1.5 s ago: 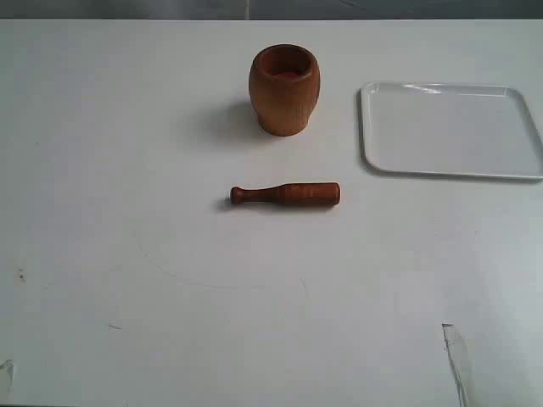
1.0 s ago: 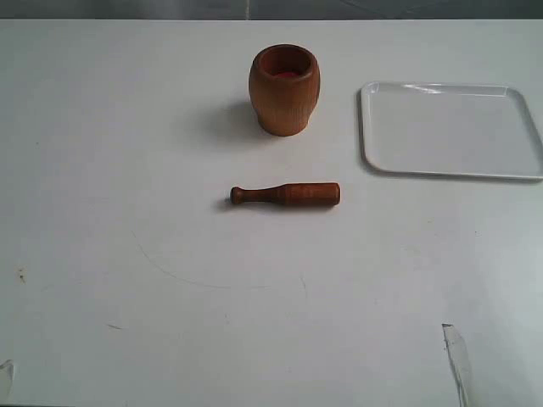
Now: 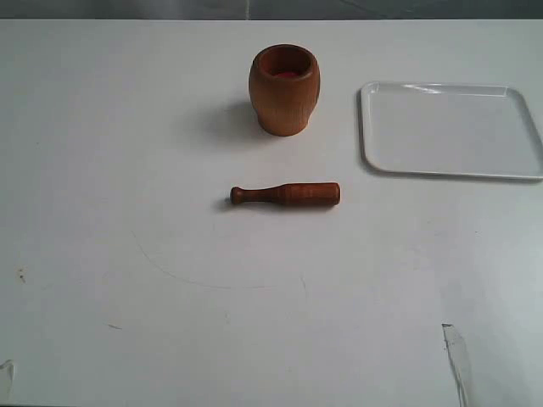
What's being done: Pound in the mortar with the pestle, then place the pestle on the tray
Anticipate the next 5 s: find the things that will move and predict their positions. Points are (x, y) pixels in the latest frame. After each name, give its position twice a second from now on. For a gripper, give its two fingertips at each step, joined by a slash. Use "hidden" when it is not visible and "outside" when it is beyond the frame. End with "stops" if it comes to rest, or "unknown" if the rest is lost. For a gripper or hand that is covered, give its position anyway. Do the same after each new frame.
brown wooden pestle: (287, 194) (287, 194) (287, 194) (287, 194) (287, 194) (287, 194) (287, 194) (292, 142) (299, 76) (305, 10) (298, 31)
robot's right gripper: outside outside outside outside (287, 133)/(287, 133) (261, 198)/(265, 176) (255, 213)/(261, 179) (266, 203)/(267, 190) (203, 26)/(213, 9) outside outside

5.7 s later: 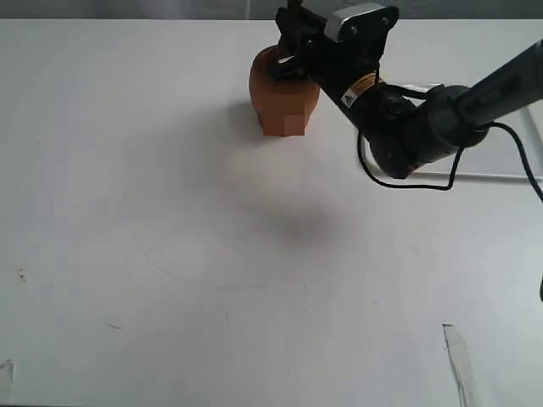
brown wooden pestle: (288, 61) (284, 37) (281, 13) hidden hidden hidden (286, 61) hidden hidden (457, 43) (427, 135)
robot's right gripper: (281, 15)/(294, 12) outside outside outside (268, 20)/(281, 14) outside (274, 2)/outside outside outside (430, 13)/(447, 4) (396, 121)/(407, 114)

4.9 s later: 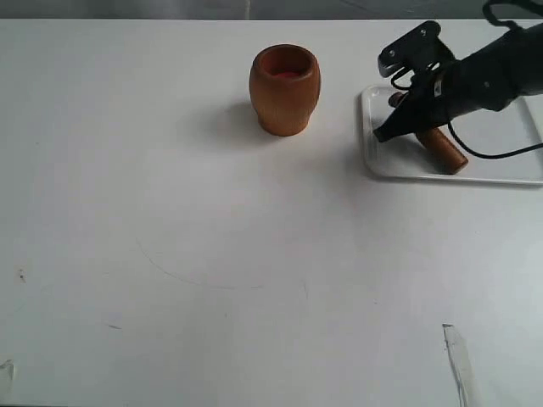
brown wooden pestle: (429, 134) (419, 137) (415, 140) stops
robot's right gripper: (401, 116)/(413, 108) (391, 122)/(402, 114) (407, 58)/(432, 46) outside outside outside outside outside outside outside outside

